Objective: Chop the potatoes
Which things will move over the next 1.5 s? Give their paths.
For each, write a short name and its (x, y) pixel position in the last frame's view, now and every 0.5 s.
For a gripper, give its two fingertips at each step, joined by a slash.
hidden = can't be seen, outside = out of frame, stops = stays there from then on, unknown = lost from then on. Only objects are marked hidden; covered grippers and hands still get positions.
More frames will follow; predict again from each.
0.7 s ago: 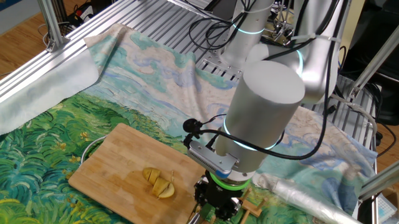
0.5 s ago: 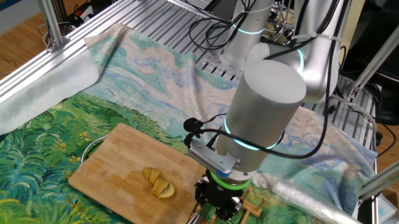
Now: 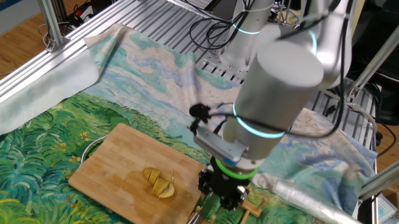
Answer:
gripper: (221, 207)/(208, 198) (216, 187)/(205, 180) (188, 170)/(183, 167) (162, 159)/(162, 159)

